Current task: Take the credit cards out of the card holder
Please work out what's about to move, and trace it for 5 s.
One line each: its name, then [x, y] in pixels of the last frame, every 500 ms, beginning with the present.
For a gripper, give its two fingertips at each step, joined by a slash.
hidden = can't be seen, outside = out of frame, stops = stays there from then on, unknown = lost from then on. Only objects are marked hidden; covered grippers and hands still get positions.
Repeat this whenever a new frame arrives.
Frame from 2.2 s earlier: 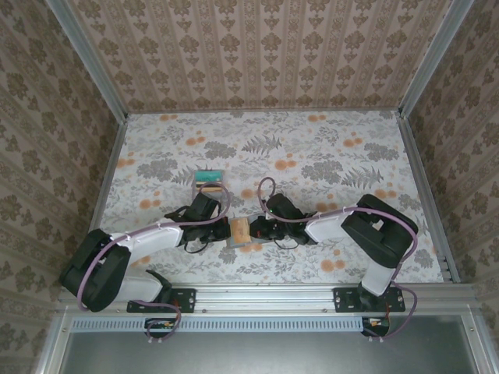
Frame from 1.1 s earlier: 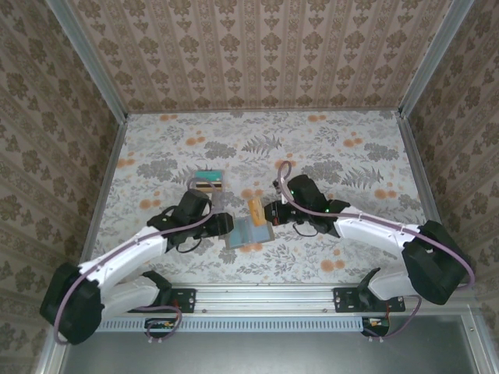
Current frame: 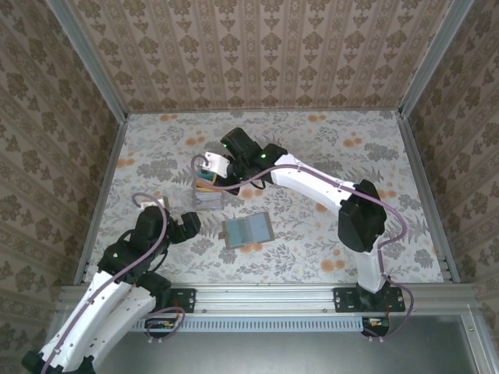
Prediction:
robot's left gripper: [166, 226]/[193, 218] [153, 227]/[181, 217] [151, 227]/[179, 216] [151, 227]/[179, 216] [151, 227]/[179, 216] [154, 227]/[181, 216] [180, 222]/[200, 216] [213, 230]/[226, 229] [222, 235]/[230, 234] [223, 236]/[231, 235] [231, 233]/[239, 233]
robot's right gripper: [215, 182]/[216, 182] [212, 180]/[212, 180] [211, 179]/[211, 179] [214, 183]/[214, 182] [214, 185]/[214, 178] [213, 180]/[216, 170] [232, 182]/[240, 174] [262, 222]/[269, 219] [265, 232]/[271, 230] stops

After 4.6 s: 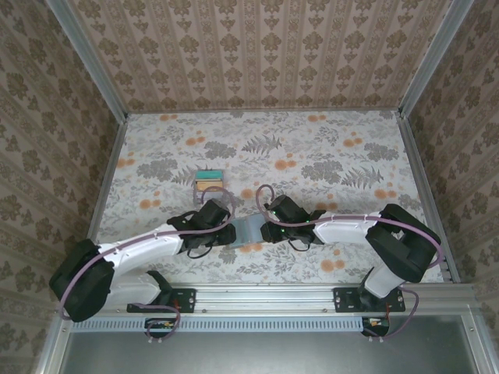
robot's left gripper: [224, 235]/[232, 234] [230, 235]/[238, 235] [225, 235]/[232, 234] [225, 237]/[233, 236] [224, 241]/[232, 240] [226, 241]/[234, 240] [227, 241]/[235, 240] [227, 237]/[243, 234] [225, 237]/[242, 234] [222, 238]/[238, 234] [221, 234]/[237, 230]

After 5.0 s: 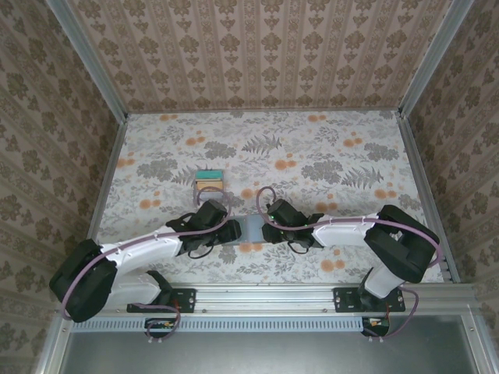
robot's left gripper: [221, 234]/[237, 230] [222, 231]/[237, 227] [226, 232]/[240, 228] [229, 231]/[246, 227] [228, 231]/[250, 226] [224, 231]/[247, 226] [236, 229]/[257, 226] [242, 226]/[261, 223] [258, 224]/[275, 223] [231, 220]/[235, 218] [229, 226]/[229, 226]
robot's right gripper: [266, 232]/[273, 230] [265, 232]/[272, 230] [265, 231]/[272, 230] [265, 231]/[272, 230] [264, 231]/[272, 229] [269, 227]/[278, 225] [270, 228]/[279, 226] [270, 226]/[279, 225] [282, 228]/[292, 227] [264, 226]/[268, 225] [250, 227]/[253, 227]

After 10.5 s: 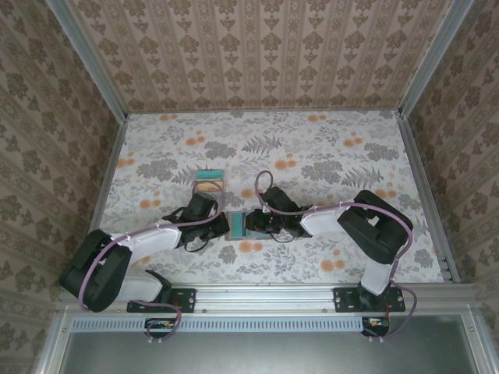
teal credit card with black stripe: [239, 224] [239, 224] [243, 223] [246, 223] [249, 223] [255, 214] [237, 197] [214, 178] [207, 173] stops
robot's left gripper: [227, 227]/[227, 227] [226, 228]/[226, 228] [226, 227]/[226, 227] [226, 228]/[226, 227] [226, 228]/[226, 227] [223, 228]/[223, 228] [188, 221]/[212, 213] [169, 230]/[194, 221] [162, 233]/[187, 223] stops
robot's right gripper: [246, 224]/[249, 225] [247, 223]/[247, 224] [251, 221]/[253, 222] [247, 221]/[249, 222] [254, 221]/[254, 221] [266, 213]/[267, 213] [245, 195]/[245, 195] [219, 175]/[219, 175] [207, 168]/[207, 168] [209, 172]/[209, 172] [211, 173]/[212, 170]

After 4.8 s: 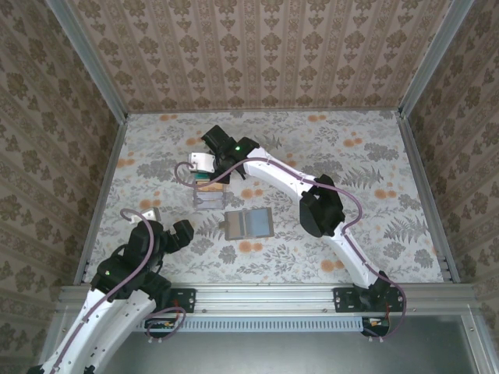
robot's left gripper: [160, 235]/[186, 225] [160, 235]/[186, 225] [166, 232]/[190, 223] [197, 225]/[211, 222] [219, 229]/[229, 228] [224, 227]/[230, 226] [227, 230]/[233, 229] [229, 229]/[234, 228] [232, 228]/[240, 227] [225, 225]/[233, 224] [227, 229]/[234, 228]
robot's right gripper: [212, 173]/[212, 172] [212, 174]/[212, 166] [217, 172]/[221, 163] [248, 193]/[257, 188] [271, 222]/[278, 220] [269, 223]/[275, 222] stops

